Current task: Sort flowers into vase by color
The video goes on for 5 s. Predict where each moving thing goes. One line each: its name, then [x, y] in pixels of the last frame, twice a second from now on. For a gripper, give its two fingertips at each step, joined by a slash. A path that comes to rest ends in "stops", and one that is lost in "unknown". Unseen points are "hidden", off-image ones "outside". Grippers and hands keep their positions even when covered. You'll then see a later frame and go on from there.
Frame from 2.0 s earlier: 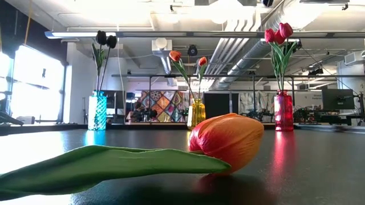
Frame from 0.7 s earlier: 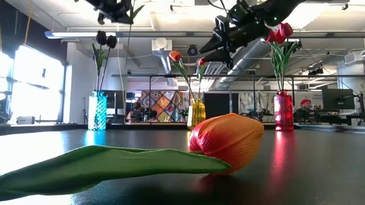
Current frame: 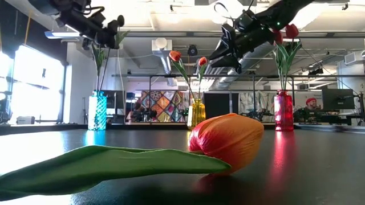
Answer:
black tulip: [112, 52] [105, 53] [105, 59] [104, 61] [103, 64] [102, 67] [103, 64] [103, 67] [103, 64] [102, 65] [100, 67]
robot's left gripper: [119, 48]/[119, 48] [107, 45]/[107, 45] [108, 57]/[108, 57] [112, 58]/[115, 57] [109, 46]/[114, 44] [104, 41]/[110, 38] [105, 53]/[114, 50] [114, 62]/[122, 59] [116, 53]/[117, 53] [113, 52]/[114, 52] [116, 60]/[118, 59]
robot's right gripper: [208, 61]/[211, 67] [210, 61]/[212, 67] [210, 62]/[212, 68] [210, 62]/[212, 68] [211, 62]/[213, 68] [213, 63]/[215, 69] [212, 62]/[215, 68] [214, 64]/[216, 71] [214, 64]/[217, 71] [215, 65]/[217, 72] [216, 66]/[219, 73]

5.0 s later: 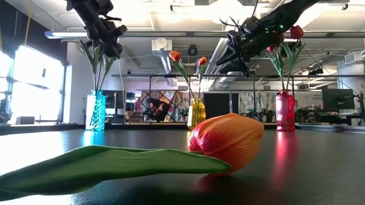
robot's left gripper: [116, 60]/[118, 59] [108, 46]/[114, 43] [104, 35]/[110, 32] [123, 17]/[126, 13] [148, 10]/[151, 5] [169, 6]/outside [168, 7]/outside [168, 23]/[173, 8] outside [59, 36]/[49, 3] [9, 81]/outside
robot's right gripper: [216, 66]/[219, 73] [216, 66]/[219, 73] [216, 66]/[219, 72] [216, 65]/[218, 71] [215, 59]/[218, 67] [224, 38]/[226, 45] [235, 9]/[236, 15] outside/[252, 0] outside outside [283, 10]/[278, 25]

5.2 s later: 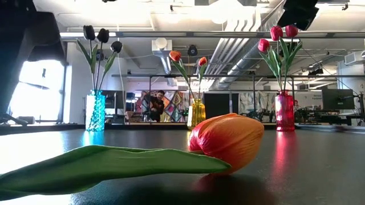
orange tulip: [132, 159] [132, 159] [130, 160] [151, 106] [180, 66] [191, 29] [184, 25] [189, 3] hidden hidden hidden
robot's left gripper: outside outside outside [63, 130]/[62, 130] [191, 63]/[191, 63] [199, 28]/[199, 28] [187, 27]/[187, 27] outside outside [193, 3]/[193, 2] [195, 16]/[197, 10]
robot's right gripper: [283, 10]/[278, 24] [285, 13]/[280, 26] [286, 15]/[281, 28] [284, 13]/[280, 27] outside outside outside outside outside outside [198, 5]/[198, 5]

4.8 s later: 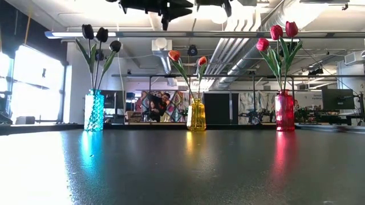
orange tulip: hidden hidden hidden [207, 14] [205, 13] [200, 25] [192, 41] [191, 50] [194, 59] [193, 64] [192, 66]
robot's left gripper: [192, 12]/[193, 7] [204, 18]/[205, 11] [211, 21]/[211, 13] [212, 13]/[212, 11] [211, 15]/[211, 12] [204, 29]/[204, 28] [194, 40]/[194, 40] [196, 43]/[196, 43] [198, 59]/[198, 59] [196, 68]/[198, 67] [199, 62]/[203, 59]
robot's right gripper: [197, 2]/[197, 2] [199, 4]/[199, 4] [201, 2]/[201, 2] [202, 0]/[202, 0] [202, 1]/[202, 1] outside/[211, 2] [220, 5]/[222, 9] [224, 10]/[226, 15] [225, 11]/[227, 16] [227, 13]/[229, 17] [227, 14]/[230, 19]

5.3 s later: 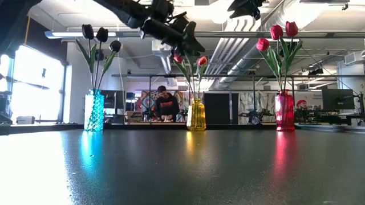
robot's left gripper: [200, 55]/[205, 51] [196, 49]/[200, 45] [186, 20]/[189, 16] outside outside [115, 4]/[115, 4] [131, 31]/[131, 31] [134, 42]/[134, 42] [125, 49]/[125, 49] [106, 42]/[106, 42] [102, 44]/[102, 44]
robot's right gripper: [227, 13]/[229, 18] [229, 18]/[231, 23] [214, 20]/[216, 26] outside outside outside outside [282, 3]/[282, 3] [284, 18]/[284, 18] [284, 13]/[284, 13] [279, 25]/[279, 25]

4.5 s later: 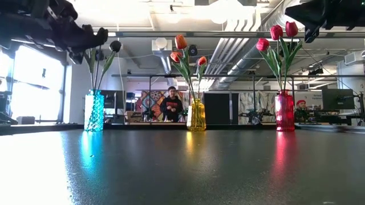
robot's left gripper: [106, 42]/[106, 42] [102, 44]/[102, 44] [100, 48]/[100, 48] [100, 57]/[100, 57] [101, 58]/[101, 58] [95, 54]/[95, 54] stops
robot's right gripper: [284, 13]/[284, 13] [279, 25]/[279, 25] [285, 33]/[285, 33] [282, 41]/[282, 41] [281, 45]/[281, 45] [280, 43]/[280, 43] [282, 42]/[282, 42] [284, 42]/[284, 42] [284, 42]/[284, 42] [284, 42]/[284, 42] [284, 37]/[284, 37]

